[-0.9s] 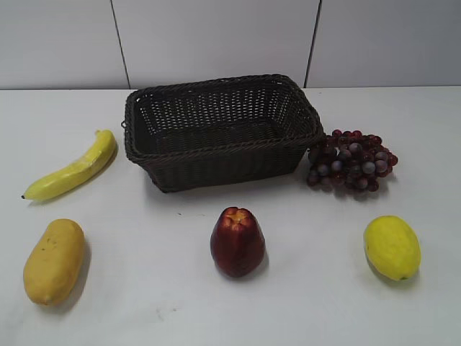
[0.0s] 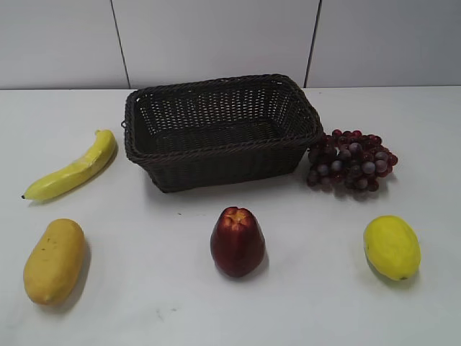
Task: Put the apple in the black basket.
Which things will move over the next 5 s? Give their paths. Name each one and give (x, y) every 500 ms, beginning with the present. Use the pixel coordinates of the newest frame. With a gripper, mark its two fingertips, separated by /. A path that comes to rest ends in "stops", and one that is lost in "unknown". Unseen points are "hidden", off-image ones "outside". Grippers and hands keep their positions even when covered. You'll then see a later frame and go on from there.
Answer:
dark red apple: (238, 242) (238, 242) (238, 242) (238, 242) (238, 242) (238, 242) (225, 196) (212, 148) (198, 100) (208, 117) (212, 130)
black robot gripper: outside outside outside (334, 137)/(346, 149) (231, 206)/(263, 203) (222, 239)/(258, 219) (209, 194)/(247, 172) (195, 146)/(235, 123) (181, 98)/(223, 75) (193, 113)/(229, 96) (196, 120)/(231, 106)

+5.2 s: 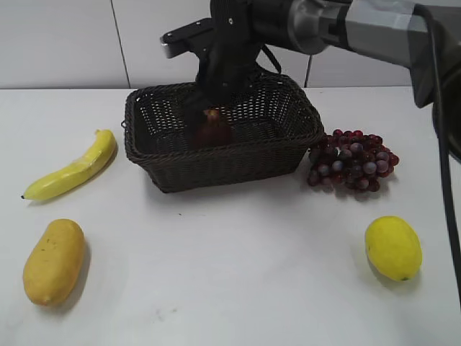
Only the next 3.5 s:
black robot gripper: (192, 118)/(230, 103) (233, 28)/(278, 9) outside outside outside outside outside outside

